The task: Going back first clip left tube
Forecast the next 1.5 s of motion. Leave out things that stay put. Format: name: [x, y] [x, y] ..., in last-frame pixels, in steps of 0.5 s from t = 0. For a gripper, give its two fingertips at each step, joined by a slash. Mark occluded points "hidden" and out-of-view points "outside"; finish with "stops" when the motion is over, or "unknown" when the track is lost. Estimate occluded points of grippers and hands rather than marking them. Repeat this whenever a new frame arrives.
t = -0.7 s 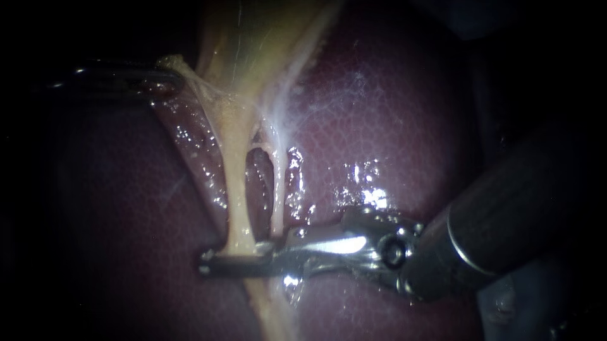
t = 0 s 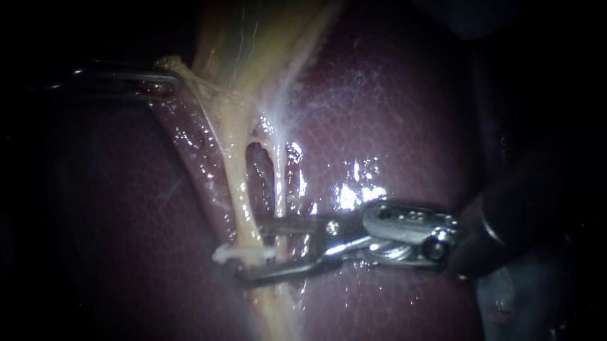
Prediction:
white surgical clip: [243, 254] [244, 253] [252, 254] [262, 256]
gallbladder with attached tubes: [254, 99] [255, 99] [261, 102] [269, 106]
left gripper: [179, 73]/[182, 84] [180, 73]/[183, 85] [192, 80]/[194, 92] [208, 88]/[209, 100]
right gripper: [249, 228]/[238, 277] [320, 196]/[320, 257] [368, 166]/[372, 232] [376, 164]/[379, 229]

